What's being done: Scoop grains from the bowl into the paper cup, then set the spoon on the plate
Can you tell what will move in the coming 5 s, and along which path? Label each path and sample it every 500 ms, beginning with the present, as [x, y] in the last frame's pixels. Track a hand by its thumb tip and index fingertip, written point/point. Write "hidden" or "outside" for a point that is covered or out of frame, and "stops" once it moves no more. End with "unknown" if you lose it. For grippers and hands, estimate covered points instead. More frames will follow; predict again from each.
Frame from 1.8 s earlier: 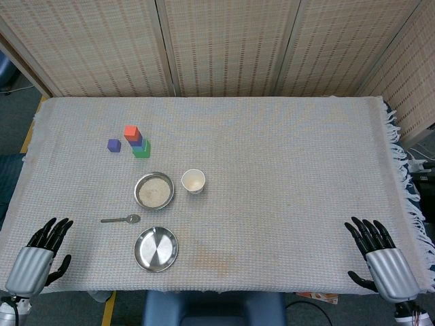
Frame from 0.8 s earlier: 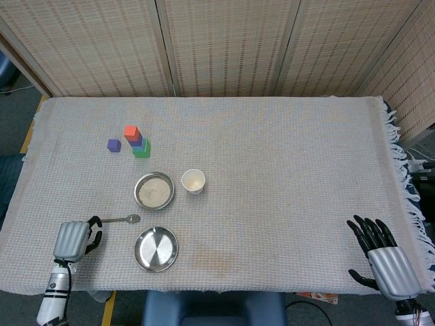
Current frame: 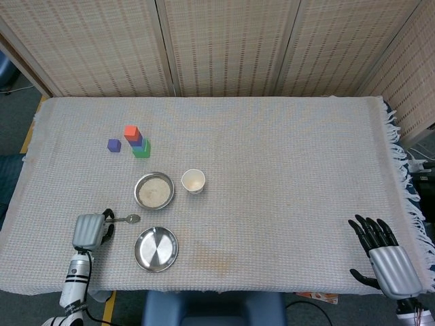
metal spoon: [123, 219] [123, 219] [123, 219] [122, 220] [122, 221] [122, 221] [117, 217] [110, 209] [115, 197] [125, 189] [135, 186]
left robot hand: [112, 225]/[113, 217] [111, 224]/[112, 218] [110, 222]/[110, 218] [110, 223]/[110, 219] [110, 223]/[110, 219] [110, 223]/[110, 219] [104, 220]/[104, 216] [95, 211]/[94, 206] [102, 196]/[101, 191] [118, 187]/[116, 183] [131, 185]/[127, 180]

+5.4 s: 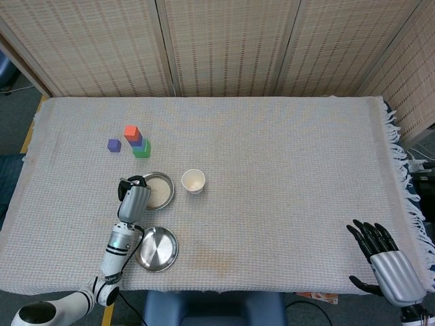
metal spoon: [140, 186] [144, 190] [141, 192] [139, 195] [138, 195] [137, 193] [138, 189] [139, 182] [149, 175] [167, 173] [177, 177]
left robot hand: [136, 185]/[130, 180] [139, 190]/[134, 186] [137, 191]/[133, 186] [131, 194]/[130, 190] [127, 196]/[127, 190] [126, 193]/[125, 187] [125, 189]/[125, 184] [124, 183]/[125, 179] [133, 176]/[134, 172] [152, 174]/[153, 169] [164, 177]/[165, 172]

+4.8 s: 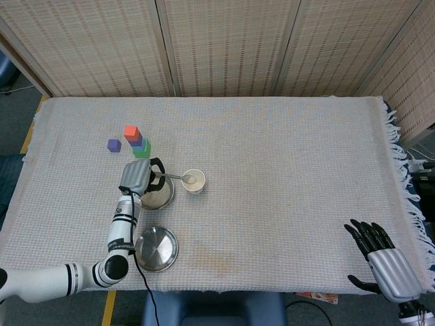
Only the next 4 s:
metal spoon: [177, 177] [177, 177] [177, 177] [177, 177] [178, 177] [171, 178] [165, 236] [155, 243] [150, 244]
left robot hand: [163, 177]/[164, 173] [167, 177]/[167, 172] [169, 177]/[170, 172] [173, 179]/[174, 175] [173, 179]/[175, 175] [154, 179]/[154, 173] [148, 233]/[150, 227] [141, 240]/[143, 236] [134, 242]/[136, 237]
right robot hand: [348, 276]/[345, 225] [349, 277]/[345, 227] [348, 279]/[344, 228] [348, 283]/[342, 231] [347, 284]/[341, 232] [345, 285]/[339, 233] [341, 289]/[333, 237] stops

